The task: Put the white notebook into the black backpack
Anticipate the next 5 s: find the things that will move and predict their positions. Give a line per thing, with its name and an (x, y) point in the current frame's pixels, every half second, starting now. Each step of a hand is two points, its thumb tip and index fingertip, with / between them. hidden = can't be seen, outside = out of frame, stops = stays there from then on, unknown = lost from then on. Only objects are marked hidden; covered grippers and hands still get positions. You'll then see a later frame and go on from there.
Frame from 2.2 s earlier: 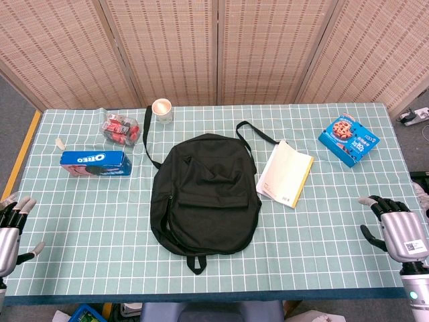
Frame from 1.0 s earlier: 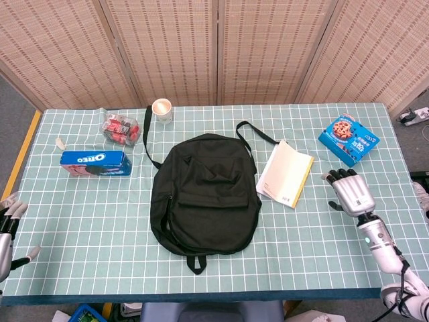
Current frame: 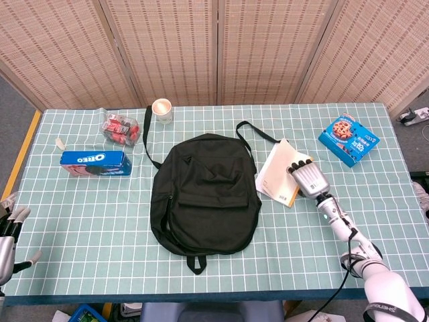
white notebook: (284, 173) (282, 170) (274, 164) (272, 156) (277, 144) (284, 133) (293, 130) (299, 132) (299, 136) stops
left robot hand: (40, 252)/(30, 209) (40, 254)/(29, 211) (38, 250)/(27, 208) (42, 237)/(33, 194) (61, 221)/(62, 178) (97, 220)/(112, 181) (136, 229)/(158, 196) (163, 230)/(186, 201) (169, 230)/(192, 202) (169, 235)/(191, 207) (178, 228)/(193, 211)
right robot hand: (298, 191)/(288, 170) (291, 190)/(280, 171) (285, 184)/(276, 166) (281, 173)/(276, 158) (286, 160)/(282, 147) (297, 152)/(294, 140) (307, 151)/(303, 139) (312, 154)/(309, 141) (311, 157)/(308, 145) (312, 160)/(308, 147) (314, 160)/(311, 147)

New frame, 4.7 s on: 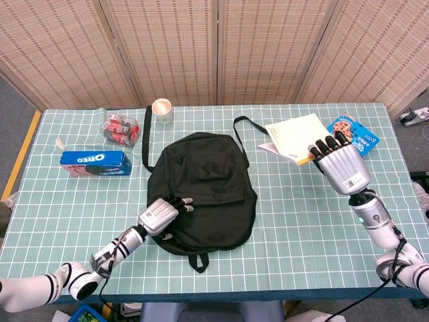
white notebook: (300, 140) (302, 138) (302, 137) (276, 169) (243, 216) (211, 229) (200, 225) (199, 215) (204, 205) (208, 205) (208, 199)
black backpack: (202, 195) (202, 195) (202, 194) (201, 193) (200, 193) (199, 193) (198, 192) (197, 188) (196, 182) stops
left robot hand: (172, 235)/(193, 209) (182, 223)/(192, 213) (184, 212)/(188, 206) (171, 182)/(174, 174) (170, 167)/(172, 158) (168, 163)/(168, 155) (164, 164)/(165, 156) (162, 167)/(162, 159) (159, 169)/(159, 161) (158, 171)/(160, 163) (155, 172)/(157, 164)
right robot hand: (313, 160)/(310, 148) (314, 159)/(312, 146) (316, 159)/(314, 146) (297, 192)/(294, 180) (270, 237)/(263, 225) (236, 245)/(229, 234) (215, 238)/(206, 230) (210, 233)/(202, 226) (216, 224)/(207, 216) (220, 220)/(213, 210) (218, 213)/(211, 202)

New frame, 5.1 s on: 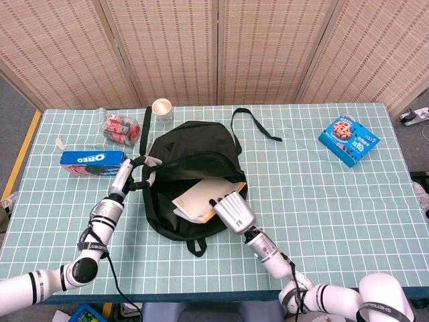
white notebook: (208, 197) (205, 193) (204, 196) (202, 197) (202, 204) (200, 208) (197, 210) (195, 212) (189, 214) (184, 215) (184, 217)
black backpack: (195, 180) (192, 177) (190, 177) (187, 179) (185, 182) (184, 185) (183, 187) (182, 189) (180, 193) (179, 196) (178, 197)
left robot hand: (154, 172)/(156, 164) (147, 174)/(149, 166) (149, 180)/(152, 173) (143, 184)/(145, 177) (140, 184)/(139, 178) (135, 188)/(135, 180) (133, 191)/(133, 183) (132, 194)/(132, 186) (134, 198)/(133, 191) (132, 199)/(132, 192) (130, 201)/(132, 192)
right robot hand: (217, 212)/(210, 201) (212, 209)/(205, 199) (214, 210)/(209, 199) (216, 208)/(212, 197) (216, 211)/(211, 202) (219, 215)/(212, 206) (220, 216)/(214, 207) (217, 211)/(212, 201) (213, 207)/(208, 195) (208, 206)/(202, 194) (210, 207)/(202, 194)

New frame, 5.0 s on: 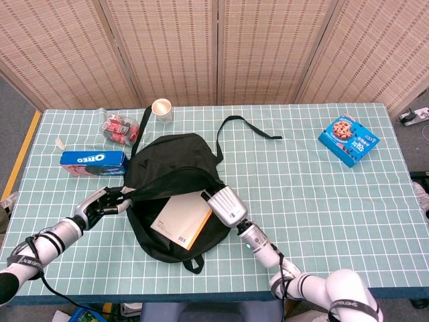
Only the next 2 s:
left robot hand: (130, 201)/(132, 192) (127, 197)/(140, 188) (115, 208)/(119, 182) (76, 209)/(74, 180) (52, 219)/(46, 191)
right robot hand: (210, 207)/(202, 194) (256, 211)/(238, 185) (299, 209)/(292, 188) (324, 209)/(321, 198) (342, 220)/(339, 209)

